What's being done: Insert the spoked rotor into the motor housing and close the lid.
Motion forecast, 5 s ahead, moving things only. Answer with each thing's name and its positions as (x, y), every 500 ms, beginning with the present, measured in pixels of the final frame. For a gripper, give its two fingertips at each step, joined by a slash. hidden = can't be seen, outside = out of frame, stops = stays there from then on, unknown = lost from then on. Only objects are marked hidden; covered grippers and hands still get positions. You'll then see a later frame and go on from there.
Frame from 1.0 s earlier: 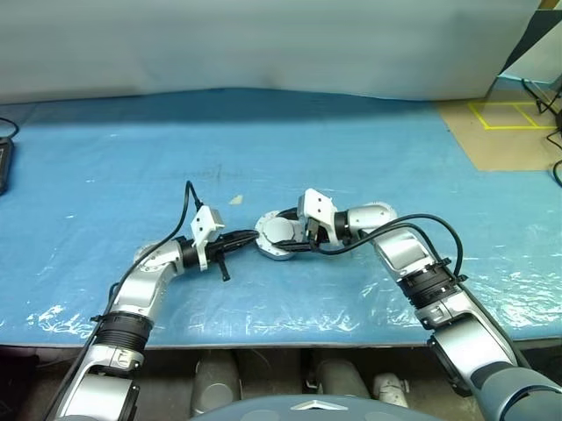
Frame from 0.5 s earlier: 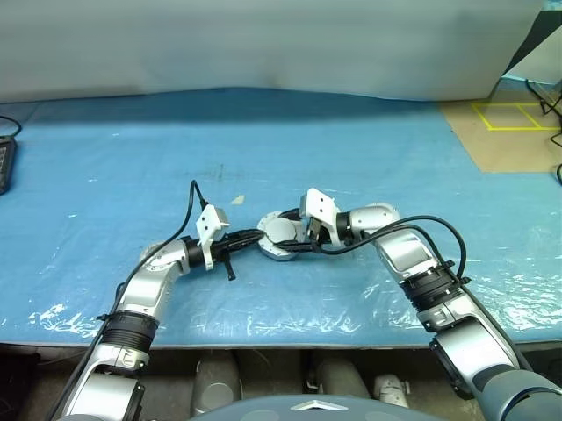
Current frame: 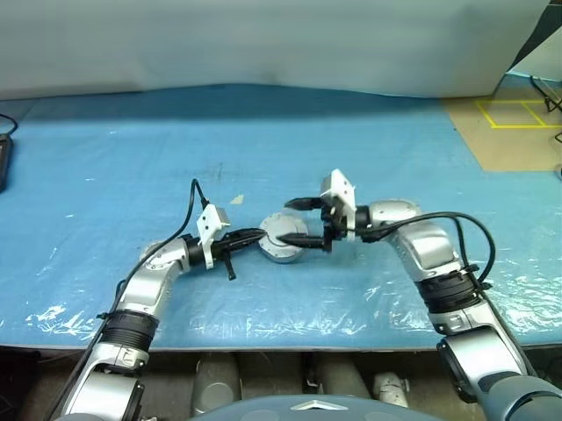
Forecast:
round silver lid: (283, 234) (284, 232) (285, 232) (284, 232) (282, 229) (279, 222) (281, 211) (287, 188) (293, 148) (285, 137) (272, 147)
cylindrical motor housing: (283, 239) (285, 239) (285, 238) (284, 237) (282, 232) (280, 225) (282, 216) (288, 193) (293, 153) (286, 144) (273, 153)
left gripper: (267, 232)/(264, 231) (269, 231)/(266, 229) (270, 230)/(267, 228) (268, 230)/(265, 228) (266, 231)/(264, 229) (260, 213)/(258, 212) (247, 182)/(245, 184) (245, 172)/(244, 176) (247, 162)/(245, 168) (249, 154)/(252, 172) (259, 151)/(260, 169)
right gripper: (276, 238)/(284, 205) (302, 221)/(315, 210) (297, 245)/(303, 246) (297, 233)/(303, 239) (300, 227)/(305, 233) (298, 219)/(303, 225) (299, 203)/(304, 212) (306, 182)/(309, 191) (314, 146)/(315, 157) (309, 135)/(310, 149) (296, 144)/(299, 157)

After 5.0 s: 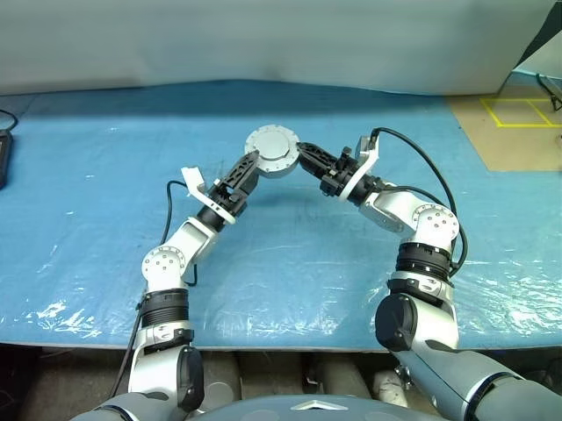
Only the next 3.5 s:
round silver lid: (272, 147) (268, 152) (268, 157) (252, 160) (204, 157) (197, 159) (190, 160) (183, 162)
cylindrical motor housing: (273, 153) (269, 157) (269, 161) (253, 163) (205, 162) (198, 164) (192, 166) (185, 167)
left gripper: (259, 151)/(260, 169) (263, 151)/(262, 168) (269, 153)/(265, 169) (252, 154)/(250, 169) (203, 147)/(202, 159) (197, 135)/(183, 143) (190, 122)/(164, 128) (252, 185)/(229, 167)
right gripper: (296, 144)/(299, 157) (292, 145)/(295, 159) (291, 148)/(295, 162) (299, 129)/(305, 152) (309, 133)/(316, 152) (304, 142)/(311, 155) (299, 152)/(306, 158) (315, 188)/(332, 176)

